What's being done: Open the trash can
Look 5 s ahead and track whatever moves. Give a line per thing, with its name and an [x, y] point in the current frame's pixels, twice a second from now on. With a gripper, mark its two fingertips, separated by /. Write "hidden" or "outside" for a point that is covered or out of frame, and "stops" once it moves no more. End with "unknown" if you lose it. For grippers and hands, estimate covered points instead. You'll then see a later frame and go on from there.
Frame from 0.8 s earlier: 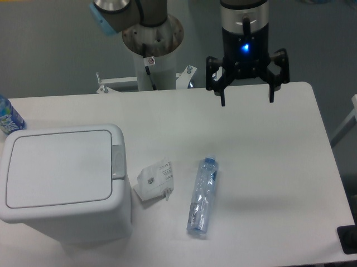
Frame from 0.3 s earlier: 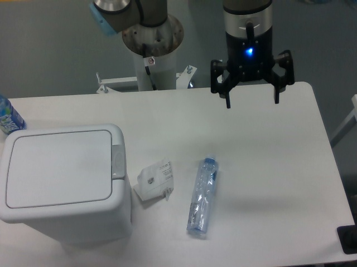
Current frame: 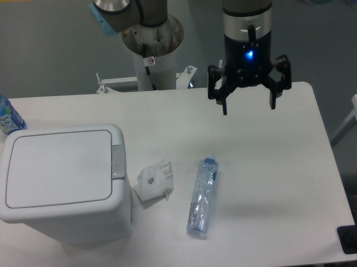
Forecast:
white trash can lid: [59, 169] [59, 169] [59, 169] [59, 169] [59, 169] [59, 169] [59, 169] [58, 167] [53, 162] [17, 155] [6, 155]
gripper: [273, 105]/[229, 110] [239, 129]/[197, 135] [194, 153]/[152, 157] [171, 165]/[128, 167] [168, 166]/[125, 168] [162, 169]/[119, 170] [162, 169]/[120, 170] [162, 169]/[120, 170] [163, 170]/[121, 171] [198, 159]/[153, 161] [263, 136]/[218, 143]

